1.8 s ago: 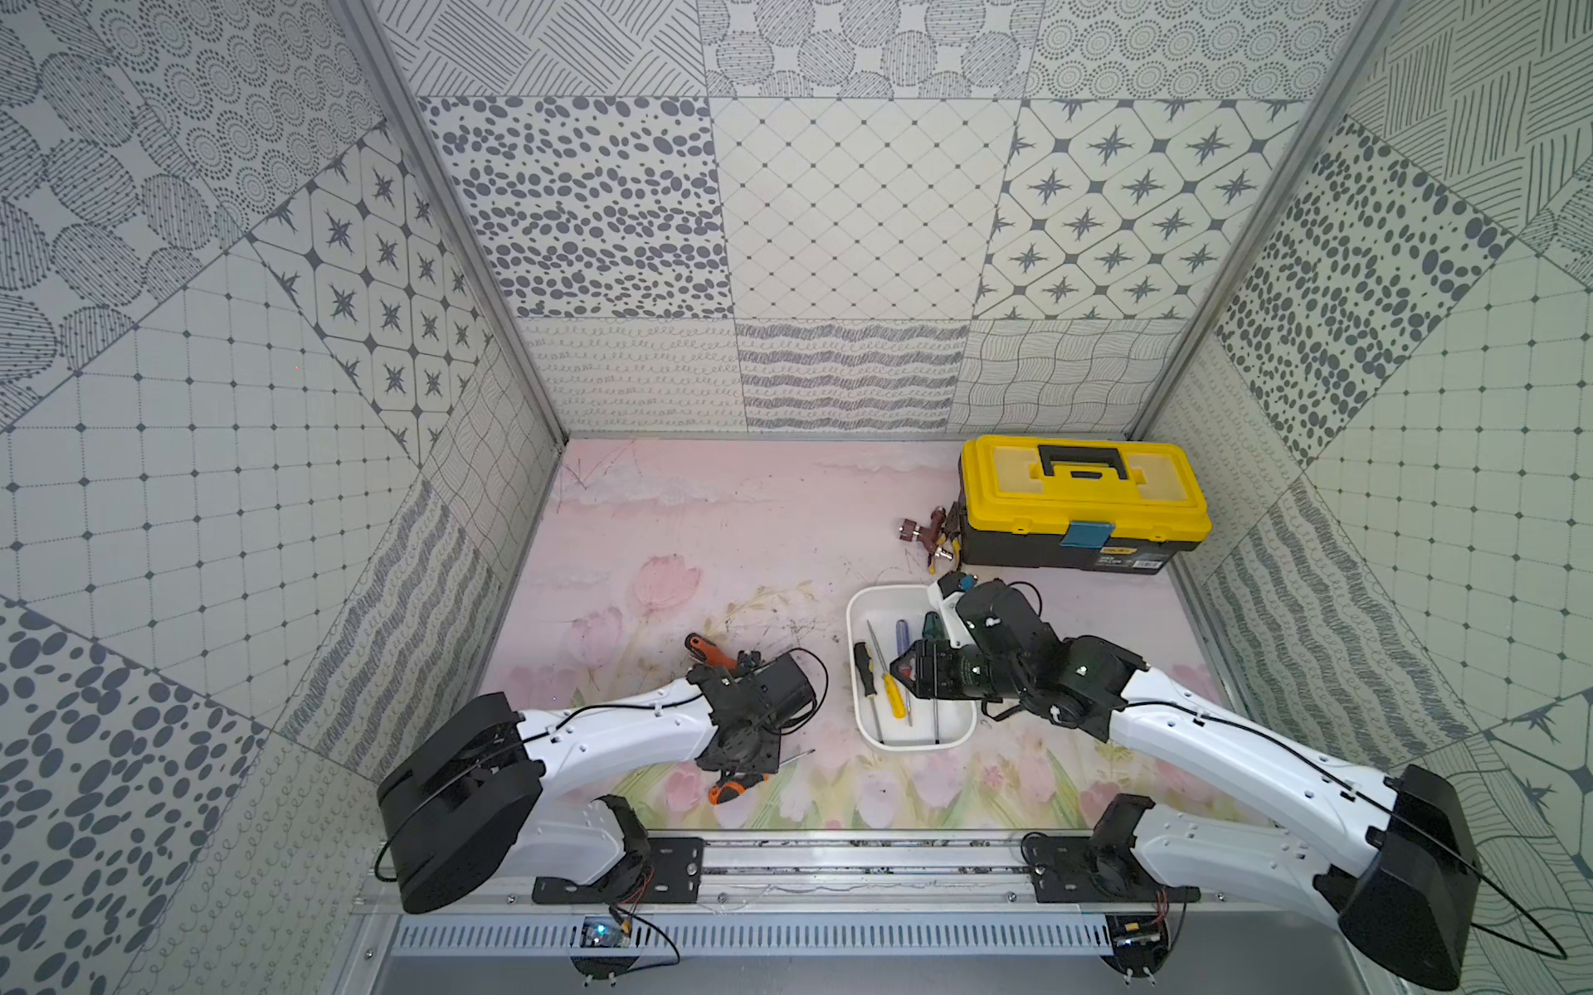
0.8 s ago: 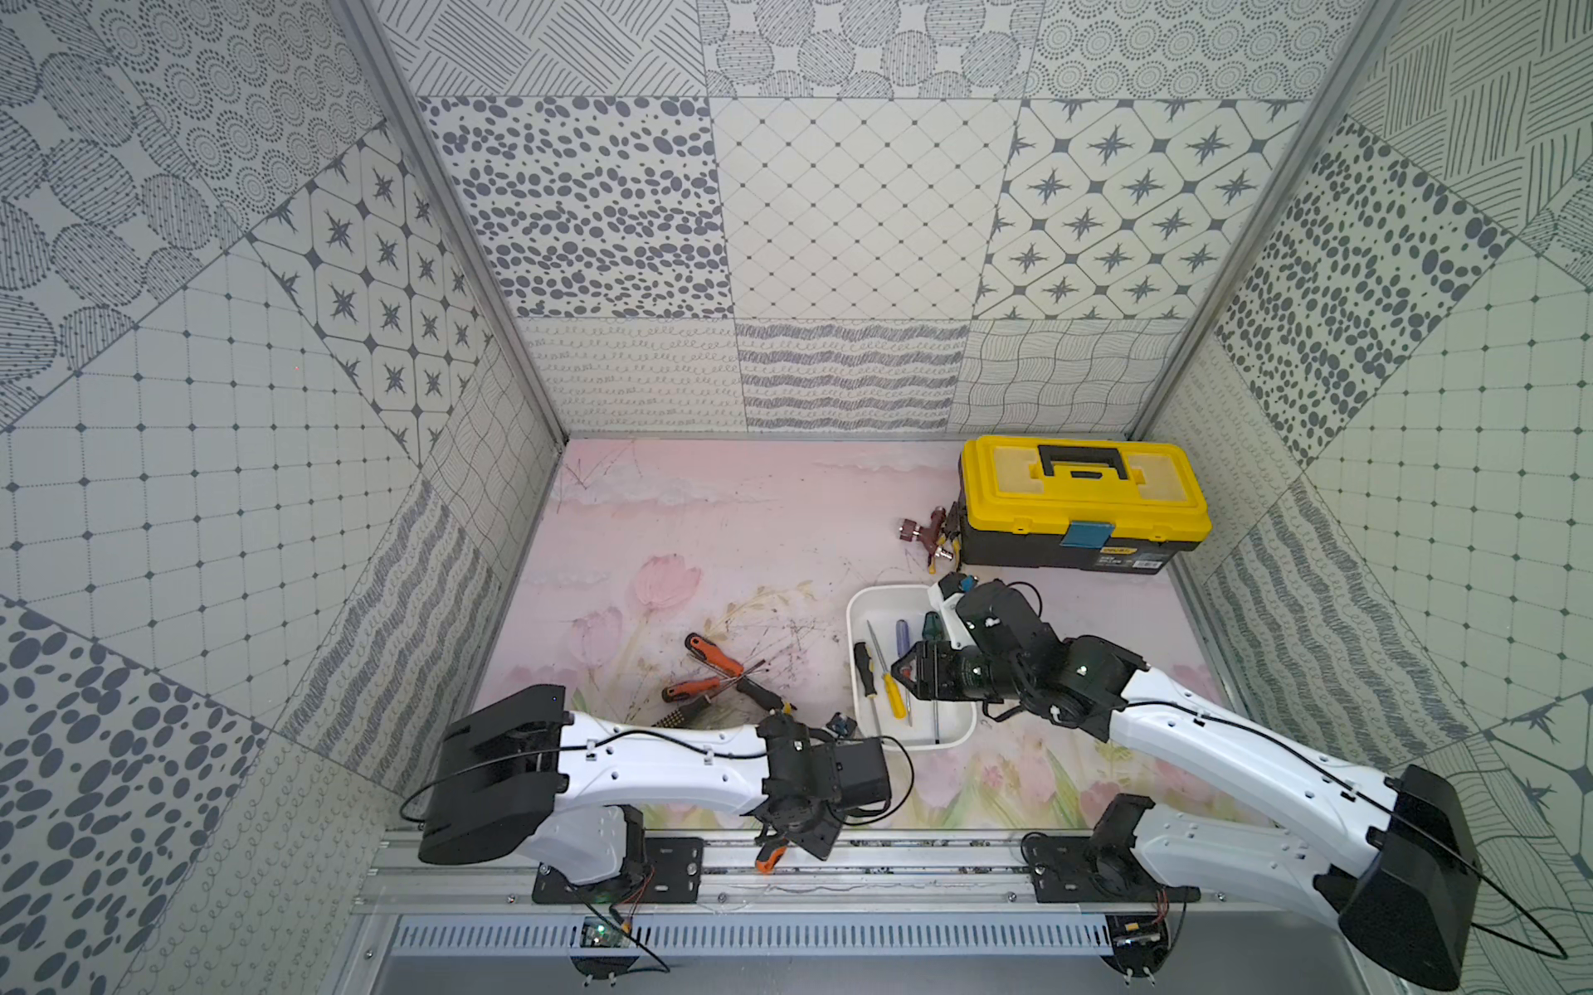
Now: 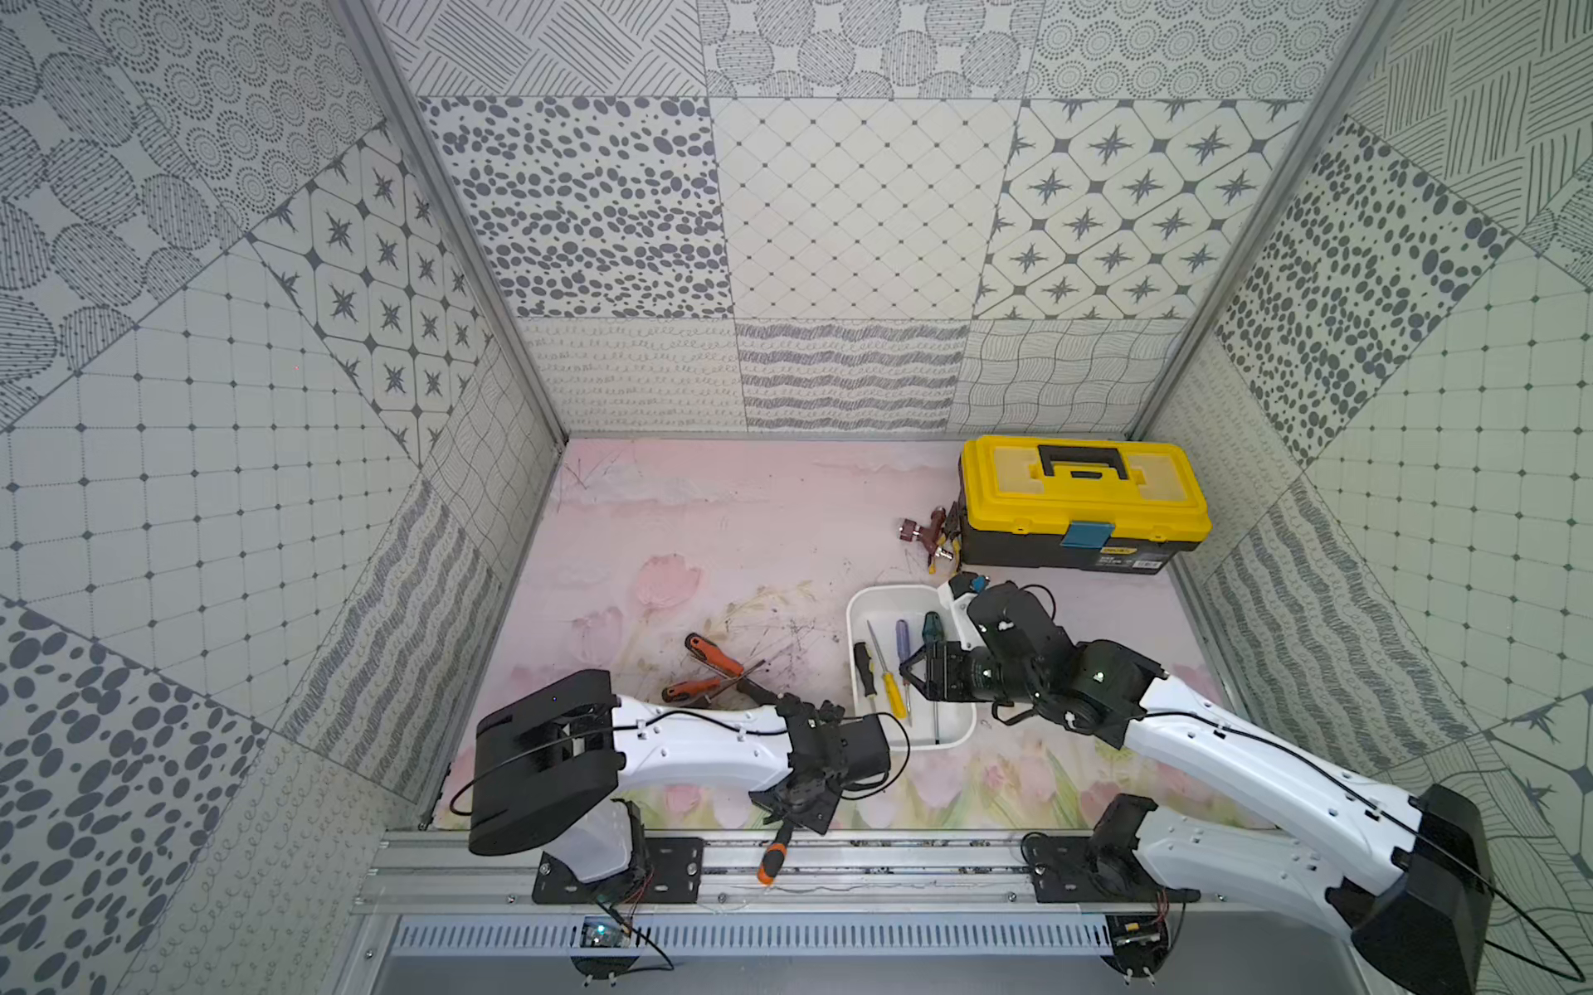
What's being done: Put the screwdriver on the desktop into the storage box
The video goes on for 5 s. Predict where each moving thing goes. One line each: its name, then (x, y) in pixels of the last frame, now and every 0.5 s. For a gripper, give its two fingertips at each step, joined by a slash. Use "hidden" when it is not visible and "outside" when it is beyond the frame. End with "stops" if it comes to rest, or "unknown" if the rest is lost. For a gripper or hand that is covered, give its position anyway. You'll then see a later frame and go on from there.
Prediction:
small orange and black screwdriver: (792, 831) (794, 775) (844, 712) (899, 649) (897, 648) (895, 647) (893, 647) (890, 648) (889, 649) (899, 653) (908, 657)
left gripper: (774, 821)/(801, 828) (779, 784)/(806, 789) (838, 704)/(845, 718) (901, 622)/(886, 644) (904, 624)/(891, 644) (907, 626)/(896, 644) (906, 629)/(896, 646) (900, 634)/(890, 651) (896, 637)/(886, 654) (876, 628)/(865, 650) (832, 633)/(823, 663)

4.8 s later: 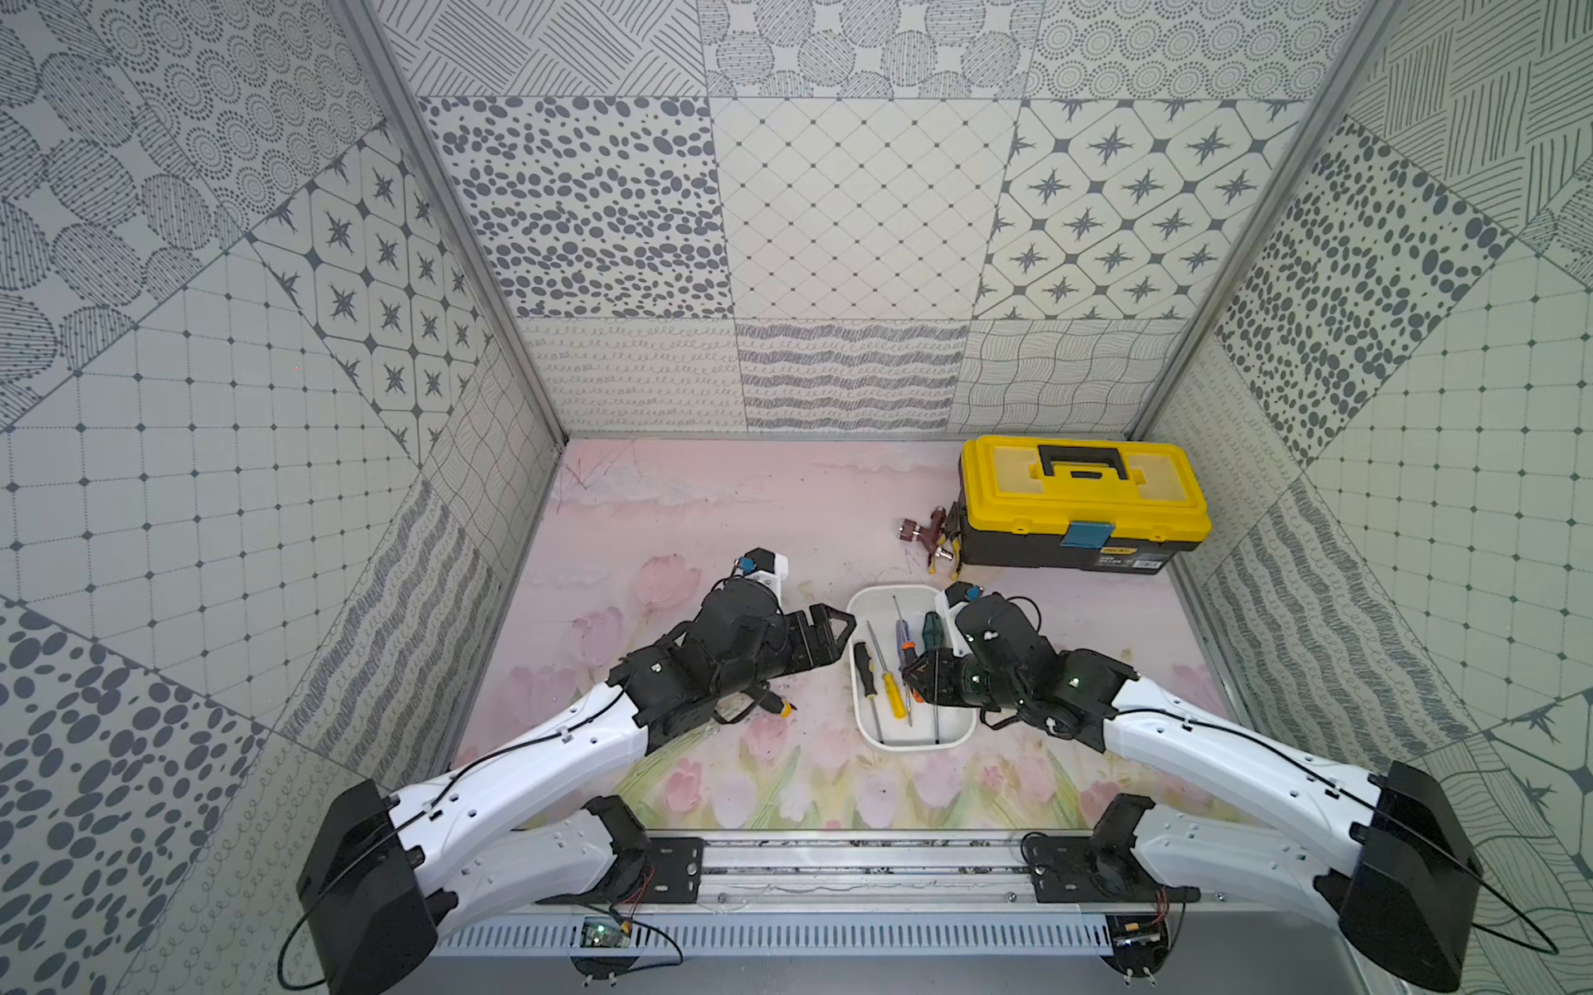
large orange screwdriver: hidden hidden hidden hidden (734, 667) (734, 667) (735, 664) (743, 649) (777, 638) (814, 641) (821, 659)
left gripper: (856, 619)/(844, 647) (796, 654)/(792, 687) (765, 687)/(753, 715) (739, 693)/(707, 734) (737, 674)/(705, 708) (726, 651)/(696, 673) (725, 647)/(696, 666) (733, 628)/(709, 645) (768, 596)/(749, 618) (805, 581)/(795, 600) (821, 595)/(809, 614)
right gripper: (906, 667)/(913, 689) (901, 664)/(911, 689) (891, 670)/(906, 697) (891, 672)/(906, 699) (891, 672)/(906, 699) (892, 672)/(906, 699) (894, 671)/(908, 698) (894, 665)/(909, 694) (880, 668)/(895, 697) (847, 681)/(862, 703) (826, 674)/(836, 694)

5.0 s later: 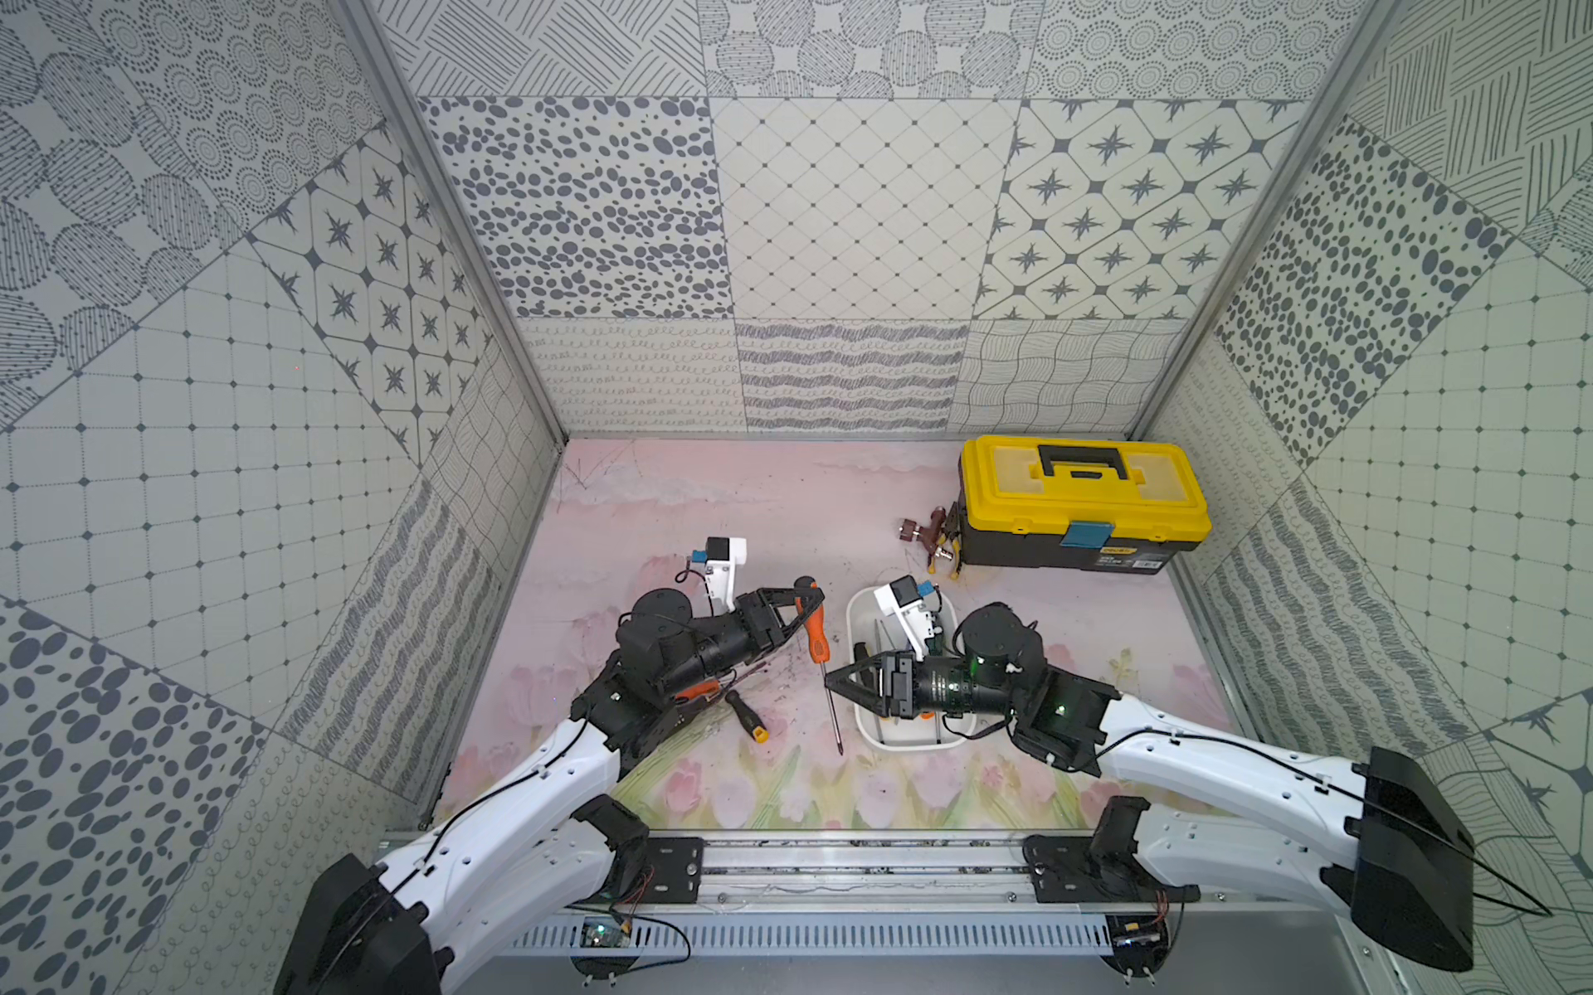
large orange screwdriver: (821, 659) (836, 655) (862, 651) (872, 657) (865, 653) (854, 648) (851, 643) (879, 640) (901, 644) (892, 652) (885, 664)
left gripper: (821, 595)/(809, 614) (829, 591)/(817, 616) (860, 609)/(849, 632) (880, 639)/(870, 653) (869, 637)/(859, 652) (854, 635)/(844, 650) (853, 628)/(843, 643) (840, 615)/(826, 643) (807, 630)/(794, 665) (775, 667)/(767, 701) (761, 697)/(747, 728)
right gripper: (826, 674)/(836, 694) (832, 676)/(839, 691) (857, 674)/(867, 689) (870, 679)/(880, 694) (865, 682)/(875, 697) (858, 686)/(868, 701) (854, 689)/(864, 701) (880, 681)/(890, 695) (902, 681)/(911, 697) (896, 688)/(905, 706) (884, 689)/(896, 711)

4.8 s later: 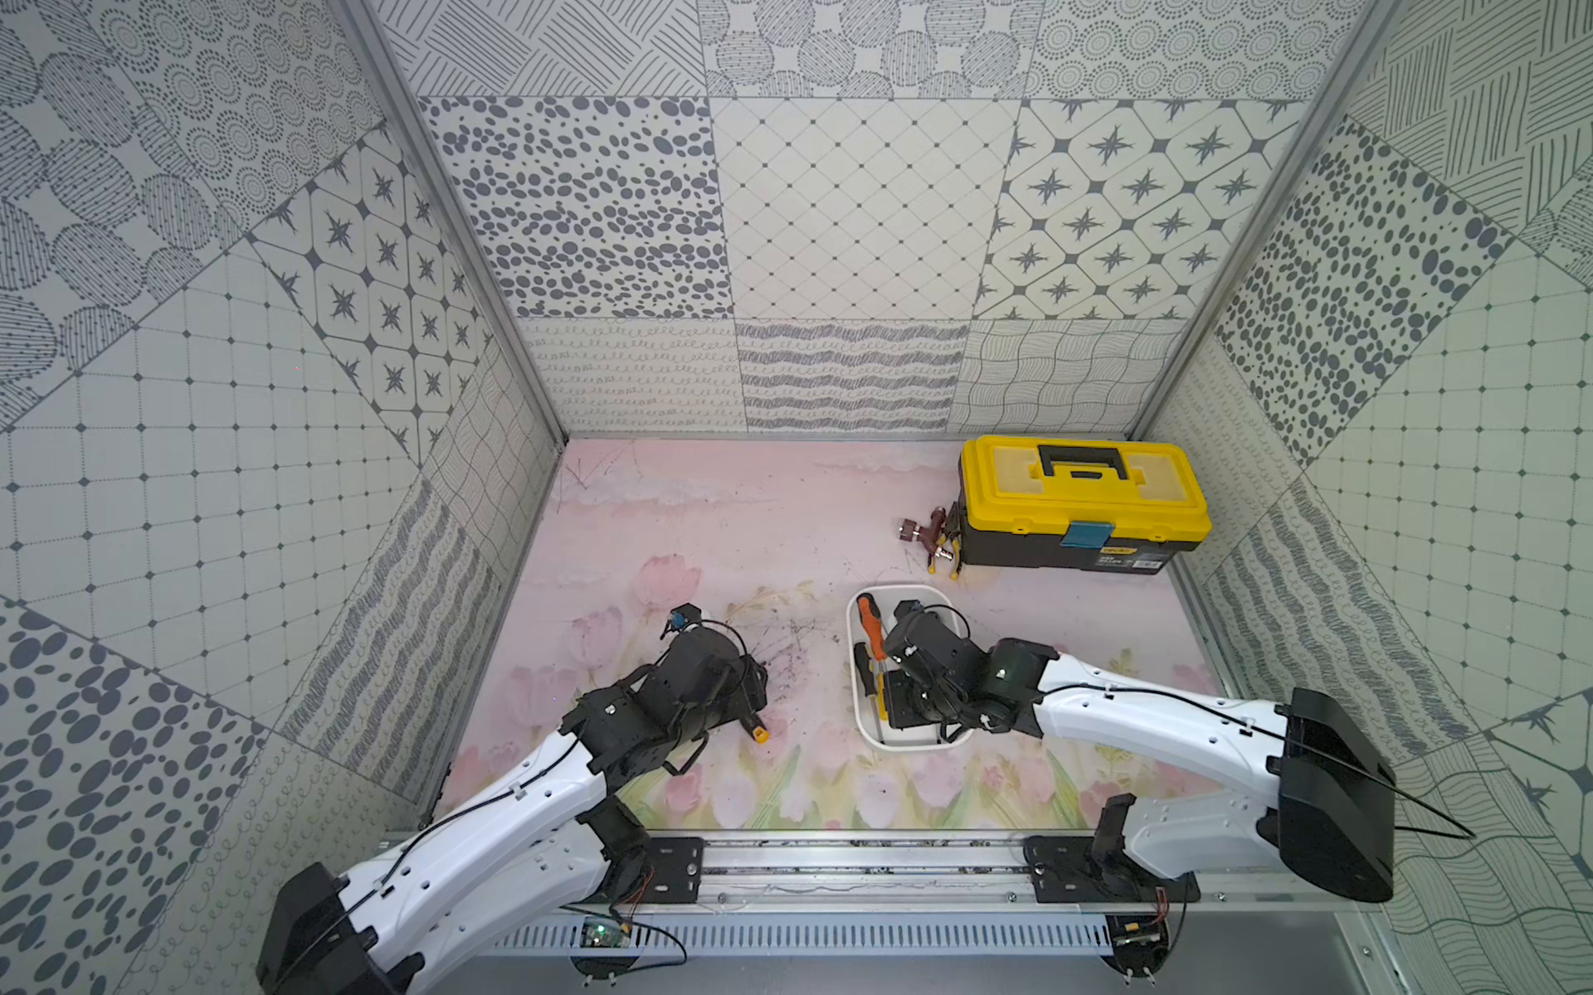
black screwdriver with yellow cap: (737, 701) (737, 701) (739, 701) (759, 694) (792, 673) (821, 634) (866, 654) (881, 663) stops
left gripper: (762, 689)/(754, 724) (759, 709)/(737, 734) (761, 718)/(733, 739) (780, 714)/(753, 731) (807, 693)/(791, 709) (834, 664)/(826, 682) (871, 692)/(864, 709) (884, 702)/(874, 719) (886, 709)/(876, 726) (879, 705)/(869, 723) (866, 673)/(853, 696)
right gripper: (884, 692)/(894, 711) (884, 684)/(899, 711) (882, 680)/(897, 711) (880, 678)/(895, 710) (879, 674)/(894, 706) (861, 664)/(881, 704) (866, 659)/(884, 701) (867, 659)/(886, 698) (873, 657)/(888, 691) stops

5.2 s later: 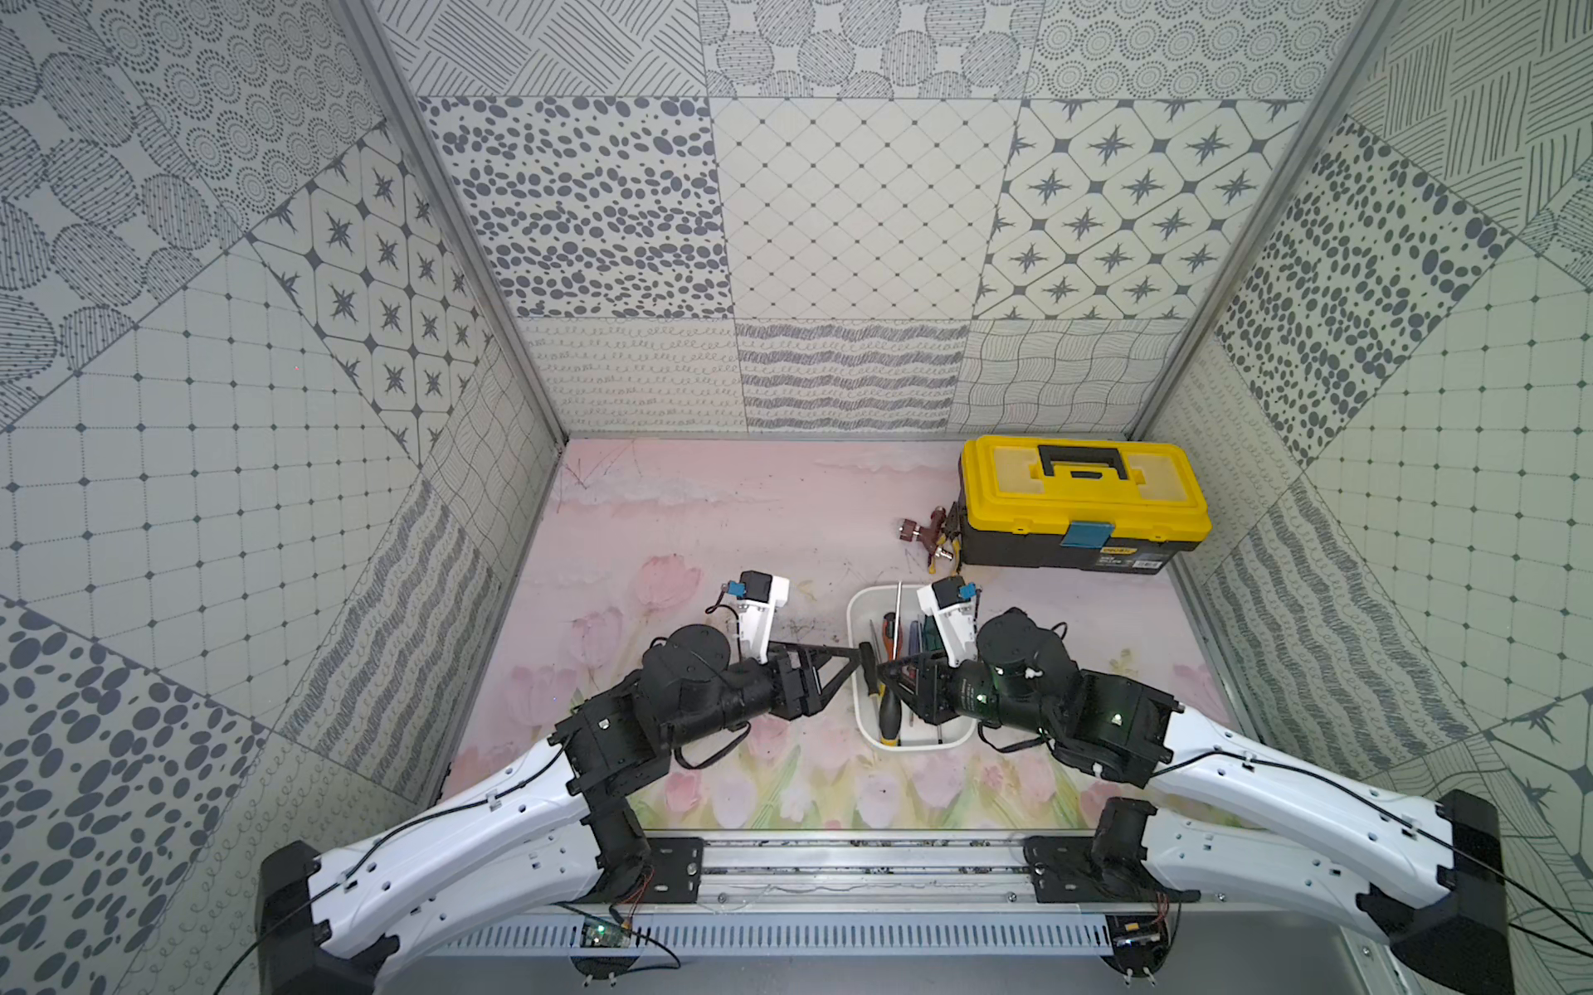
black screwdriver with yellow cap: (894, 669) (861, 699) (843, 692) (824, 677) (821, 674) (835, 670) (891, 652) (899, 664) (907, 677) stops
long black screwdriver: hidden hidden hidden hidden hidden hidden hidden hidden (699, 694) (699, 692) (729, 679)
left gripper: (859, 652)/(844, 679) (864, 654)/(851, 679) (847, 646)/(836, 663) (824, 629)/(814, 644) (819, 627)/(811, 642) (815, 626)/(805, 644) (782, 624)/(774, 654) (746, 665)/(730, 697) (711, 706)/(686, 740) (715, 716)/(684, 750) (737, 722)/(709, 743)
right gripper: (881, 667)/(891, 684) (844, 704)/(859, 719) (837, 713)/(853, 729) (834, 719)/(849, 736) (831, 716)/(846, 734) (841, 711)/(855, 729) (886, 687)/(901, 704) (892, 687)/(907, 711) stops

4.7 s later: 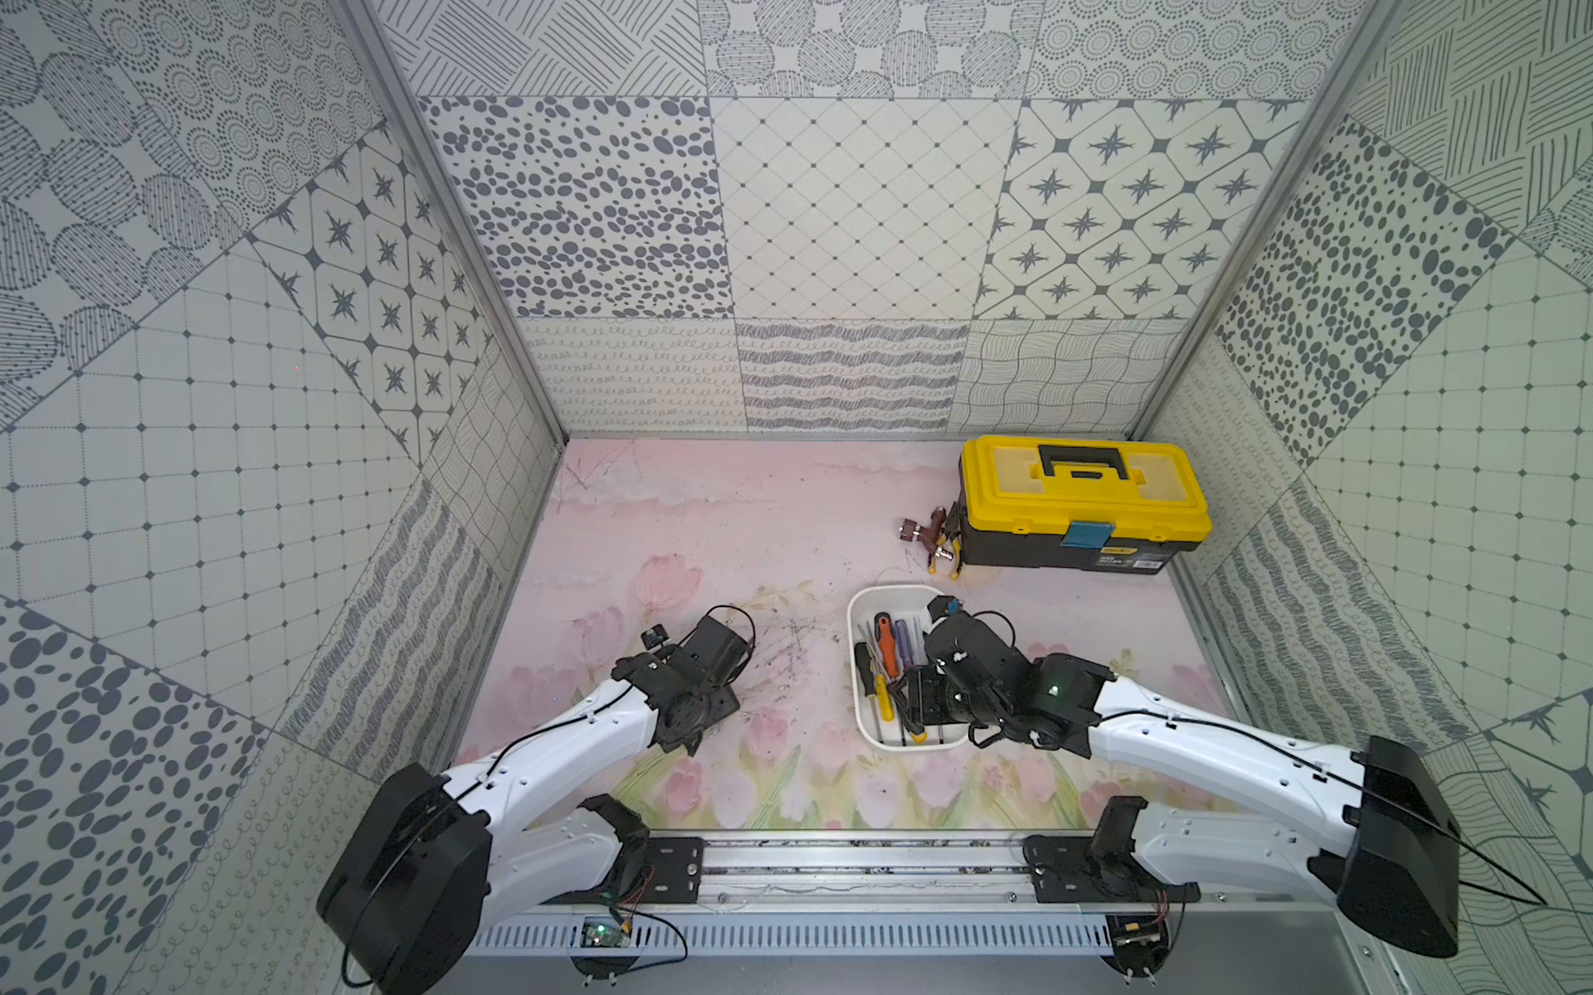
long black screwdriver: hidden (729, 679) (757, 667) (800, 642) (831, 630) (837, 636) (835, 636) (847, 645) (854, 651) (846, 652) (832, 657)
left gripper: (722, 719)/(689, 749) (747, 724)/(722, 739) (774, 706)/(749, 719) (811, 669)/(796, 686) (840, 651)/(830, 670) (847, 659)/(837, 676) (845, 655)/(835, 675) (866, 639)/(854, 661) (862, 633)/(853, 659) (847, 639)/(838, 663) (839, 646)/(828, 666)
right gripper: (899, 687)/(913, 719) (899, 687)/(913, 719) (896, 684)/(911, 719) (863, 678)/(875, 705) (841, 675)/(851, 696) (832, 684)/(842, 702) (829, 692)/(839, 709) (840, 699)/(853, 715) stops

